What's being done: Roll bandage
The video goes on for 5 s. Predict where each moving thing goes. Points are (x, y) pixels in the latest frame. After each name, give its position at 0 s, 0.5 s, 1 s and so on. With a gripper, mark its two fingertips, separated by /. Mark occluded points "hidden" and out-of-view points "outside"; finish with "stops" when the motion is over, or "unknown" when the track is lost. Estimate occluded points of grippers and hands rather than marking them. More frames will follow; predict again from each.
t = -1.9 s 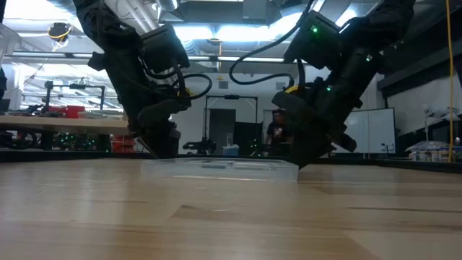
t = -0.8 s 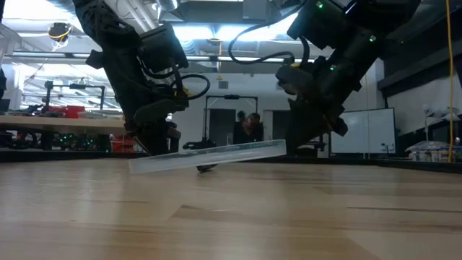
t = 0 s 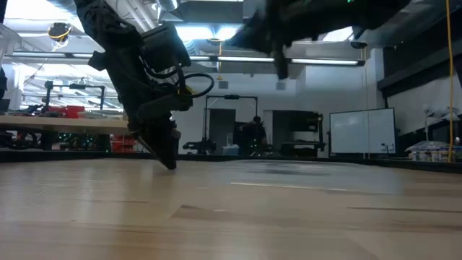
clear plastic lid with black handle: (309, 176) (354, 178) (354, 178) (354, 178) (348, 178) (329, 176) (304, 174) (287, 173) (280, 171) (275, 166) (270, 155)
robot's left gripper: (171, 168)/(171, 168) (174, 165)/(174, 165) (199, 155)/(199, 155) (207, 151)/(207, 151) (208, 166)/(208, 166) (215, 161)/(215, 161) (218, 158)/(218, 158) (211, 164)/(211, 164) (217, 175)/(217, 175) (215, 176)/(215, 176) (210, 180)/(210, 180)
robot's right gripper: (222, 60)/(222, 60) (280, 97)/(281, 97) (379, 116)/(379, 116) outside outside (394, 182)/(395, 182) (367, 179)/(368, 180) (373, 182)/(373, 182) (357, 174)/(357, 175) (337, 159)/(337, 159) (325, 139)/(325, 140)

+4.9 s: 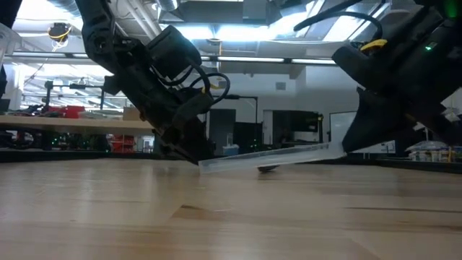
clear plastic lid with black handle: (271, 157) (265, 143) (260, 132) (257, 124) (253, 119) (245, 114) (236, 106) (233, 103) (231, 101) stops
robot's left gripper: (211, 179)/(211, 179) (209, 171)/(209, 171) (209, 171)/(209, 171) (209, 170)/(209, 170) (207, 171)/(207, 171) (200, 172)/(200, 172) (201, 172)/(201, 172) (205, 169)/(205, 169) (212, 161)/(212, 161) stops
robot's right gripper: (327, 144)/(327, 144) (316, 116)/(317, 116) (312, 104)/(312, 104) (299, 88)/(300, 88) (294, 79)/(295, 80) (273, 70)/(273, 71) (255, 49)/(255, 49) (245, 55)/(245, 56) (243, 63)/(243, 64) (228, 65)/(228, 66) (227, 61)/(230, 70)

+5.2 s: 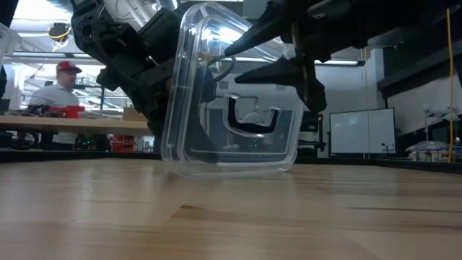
clear plastic lid with black handle: (232, 98) (235, 95) (230, 94) (228, 93) (229, 93) (230, 96) (219, 92) (209, 88) (198, 81) (187, 68) (186, 60)
robot's left gripper: (213, 161)/(213, 161) (213, 161)/(213, 160) (212, 161)/(212, 160) (217, 153)/(217, 152) (225, 145)/(225, 145) (217, 154)/(217, 154) (216, 160)/(216, 160) (216, 159)/(216, 159) (222, 149)/(222, 149) (222, 129)/(222, 129) (215, 117)/(215, 117)
robot's right gripper: (224, 54)/(233, 78) (237, 88)/(256, 121) (250, 112)/(271, 137) (246, 114)/(266, 137) (240, 110)/(259, 134) (222, 112)/(240, 139) (218, 105)/(235, 133) (213, 101)/(231, 129) (211, 95)/(228, 125) (202, 77)/(218, 107) (198, 66)/(212, 98)

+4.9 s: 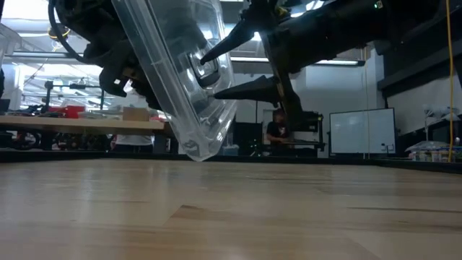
clear plastic lid with black handle: (182, 58) (203, 69) (211, 74) (200, 72) (190, 78) (180, 84) (177, 88) (184, 88) (191, 88) (197, 88) (198, 88)
robot's left gripper: (216, 118)/(216, 118) (210, 119)/(210, 119) (213, 110)/(213, 110) (213, 127)/(213, 127) (199, 153)/(199, 153) (190, 162)/(190, 162) (184, 141)/(184, 141) (183, 132)/(183, 132) (191, 121)/(191, 121) stops
robot's right gripper: (198, 65)/(212, 97) (202, 77)/(218, 106) (208, 90)/(224, 118) (204, 87)/(220, 118) (190, 114)/(208, 146) (190, 124)/(209, 156) (190, 126)/(210, 157) (190, 127)/(210, 159) (193, 133)/(214, 165) (194, 136)/(210, 160) (195, 138)/(202, 149)

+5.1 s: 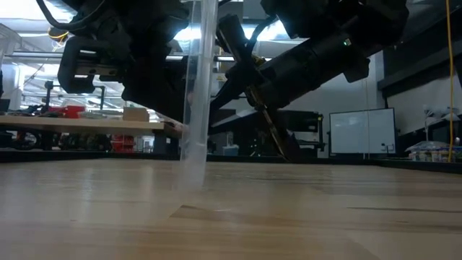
clear plastic lid with black handle: (199, 88) (204, 91) (216, 99) (223, 104) (224, 107) (219, 81) (212, 46) (207, 19) (208, 25) (214, 35) (215, 36)
robot's left gripper: (193, 119)/(193, 119) (191, 122)/(191, 122) (189, 112)/(189, 112) (179, 76)/(179, 76) (168, 59)/(168, 59) (166, 34)/(166, 34) (139, 15)/(139, 15) (132, 8)/(132, 8) (117, 39)/(117, 39) (63, 21)/(63, 21) (47, 21)/(43, 9)
robot's right gripper: (195, 138)/(201, 148) (195, 139)/(200, 147) (202, 130)/(206, 136) (211, 124)/(215, 130) (215, 123)/(218, 127) (211, 77)/(213, 81) (201, 58)/(204, 62) (186, 13)/(187, 17) (191, 26)/(192, 31) (200, 44)/(202, 48) (200, 44)/(202, 49)

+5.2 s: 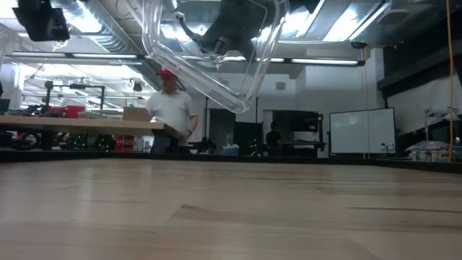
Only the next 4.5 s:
clear plastic lid with black handle: (215, 36) (217, 34) (229, 31) (279, 18) (292, 20) (301, 23) (306, 26) stops
clear plastic bin: (4, 45) (4, 45) (6, 54) (39, 88) (181, 94) (264, 101) (257, 102) (244, 100) (220, 100) (196, 99)
green bandage roll: hidden hidden hidden hidden (147, 122) (231, 142) (221, 136) (205, 128) (179, 129) (153, 131)
robot's left gripper: (45, 36)/(34, 14) outside (8, 78)/outside (104, 66)/(101, 63) (215, 80)/(215, 79) (218, 107)/(219, 106) (211, 94)/(212, 93) (219, 67)/(220, 66) (179, 71)/(179, 70) (177, 72)/(178, 70)
robot's right gripper: (200, 44)/(202, 49) (199, 38)/(201, 44) (205, 36)/(206, 41) (262, 34)/(264, 37) (278, 36)/(279, 39) (288, 45)/(289, 48) (292, 50)/(293, 52) (292, 49)/(293, 51) stops

